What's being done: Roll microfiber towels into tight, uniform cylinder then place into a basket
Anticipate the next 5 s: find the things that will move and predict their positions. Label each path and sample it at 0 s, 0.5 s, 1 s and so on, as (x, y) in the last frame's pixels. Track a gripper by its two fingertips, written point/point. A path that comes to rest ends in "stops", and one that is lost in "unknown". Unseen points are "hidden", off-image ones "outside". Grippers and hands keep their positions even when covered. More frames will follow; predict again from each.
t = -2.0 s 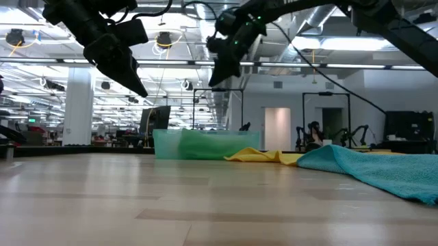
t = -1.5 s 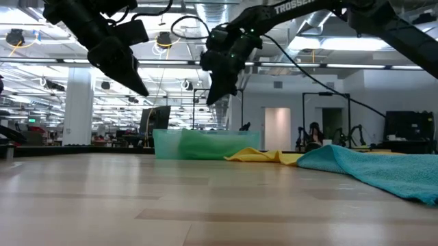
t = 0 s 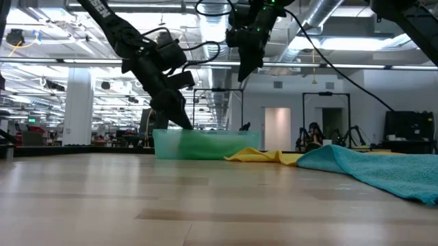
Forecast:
robot's left gripper: (192, 126)/(191, 127) (189, 144)/(189, 146) (186, 146)/(187, 148) (186, 145)/(187, 148) (186, 134)/(186, 135) (185, 101)/(186, 101) (201, 87)/(197, 82) (196, 93)/(190, 89) (165, 111)/(155, 112) stops
robot's right gripper: (236, 79)/(237, 79) (236, 79)/(236, 79) (236, 79)/(236, 79) (243, 80)/(243, 80) (254, 64)/(254, 65) (280, 69)/(280, 69) (318, 62)/(318, 63) (313, 87)/(313, 87) (275, 129)/(282, 129) (281, 161)/(289, 160) (290, 168)/(292, 167)

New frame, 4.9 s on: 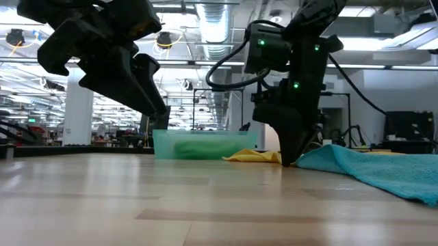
yellow microfiber towel: (303, 157) (301, 148) (298, 137) (294, 133) (291, 130) (294, 129) (300, 127) (315, 116) (302, 140) (290, 163) (273, 176)
robot's left gripper: (167, 109)/(156, 110) (174, 107)/(166, 108) (191, 96)/(187, 98) (202, 92)/(197, 95) (211, 126)/(206, 137) (214, 152)/(210, 164) (211, 165)/(210, 166) (191, 165)/(191, 165) (169, 153)/(169, 154) (148, 143)/(148, 143) (98, 152)/(98, 152)
robot's right gripper: (287, 168)/(292, 166) (294, 148)/(294, 148) (283, 104)/(283, 104) (273, 77)/(273, 77) (276, 70)/(276, 70) (279, 69)/(279, 69) (293, 68)/(293, 68) (325, 36)/(324, 38) (405, 75)/(390, 80) outside outside

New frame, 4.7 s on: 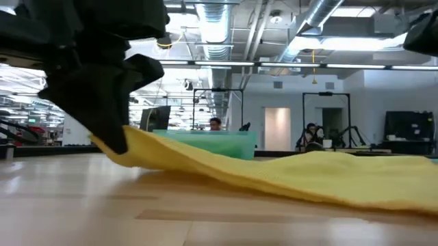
yellow microfiber towel: (285, 173) (265, 178) (253, 182) (251, 182) (250, 182) (248, 181) (246, 181) (243, 180) (231, 163) (227, 100) (198, 81)
robot's left gripper: (127, 150)/(127, 150) (74, 156)/(74, 156) (59, 156)/(59, 156) (60, 155)/(60, 155) (58, 155)/(58, 155) (58, 155)/(58, 155) (58, 155)/(58, 155) (70, 152)/(70, 152) (69, 131)/(69, 131) (84, 43)/(84, 43) outside
robot's right gripper: outside outside/(427, 136) outside outside outside outside outside outside (383, 156)/(382, 155) (335, 37)/(335, 37) outside

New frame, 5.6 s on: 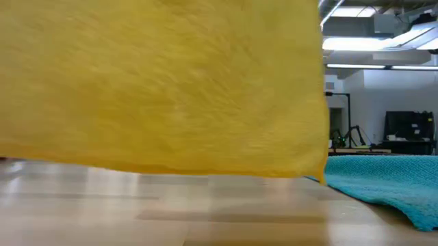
yellow microfiber towel: (164, 81) (191, 93) (205, 111) (197, 132) (189, 149) (186, 157) (187, 163) (188, 173) (188, 173) (188, 173) (179, 172)
robot's left gripper: outside outside outside (100, 83)/(100, 83) (92, 116)/(92, 116) (76, 115)/(76, 115) (52, 123)/(51, 123) (51, 124)/(20, 128) (101, 120)/(84, 127) (174, 138)/(166, 140) (185, 166)/(176, 165)
robot's right gripper: outside outside outside (272, 39)/(272, 39) (289, 106)/(289, 106) (308, 108)/(308, 108) (321, 117)/(317, 115) (343, 120)/(327, 117) (404, 74)/(389, 69) outside (414, 97)/(408, 88)

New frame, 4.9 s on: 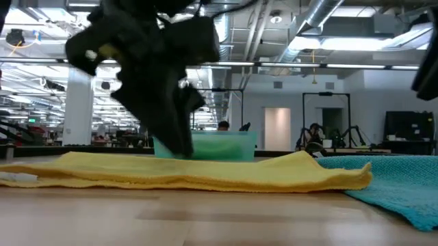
yellow microfiber towel: (188, 173) (145, 167) (127, 168) (125, 168) (121, 170) (123, 172) (125, 175) (127, 177) (136, 176) (156, 172) (157, 173)
robot's left gripper: (190, 153)/(182, 151) (171, 172)/(172, 175) (173, 160)/(179, 160) (128, 136)/(128, 137) (85, 175)/(79, 175) (132, 152)/(121, 147) (201, 133)/(200, 134) (201, 143)/(200, 141) (196, 168)/(196, 167) (164, 172)/(172, 173) (199, 133)/(205, 133)
robot's right gripper: (425, 95)/(418, 86) (375, 100)/(369, 91) (350, 101)/(347, 93) (351, 102)/(347, 94) (348, 104)/(344, 96) (346, 105)/(342, 96) stops

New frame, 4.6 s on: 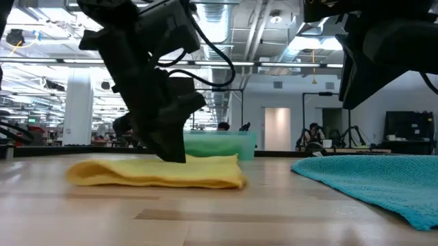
yellow microfiber towel: (160, 172) (156, 174) (151, 176) stops
robot's left gripper: (170, 169)/(178, 170) (201, 121)/(206, 122) (190, 77)/(193, 79) (150, 65)/(146, 70) (106, 59)/(99, 63) (114, 54)/(106, 53) (121, 52)/(110, 52) (80, 98)/(40, 114) (94, 141)/(57, 170) (94, 158)/(54, 188) (102, 160)/(70, 187)
robot's right gripper: (345, 105)/(341, 97) (342, 106)/(338, 98) (314, 106)/(313, 99) (283, 100)/(282, 92) (261, 92)/(260, 84) (237, 88)/(234, 81) (208, 86)/(208, 86) (258, 76)/(247, 76) (246, 78)/(236, 80) (233, 146)/(216, 128) (228, 184)/(219, 162)

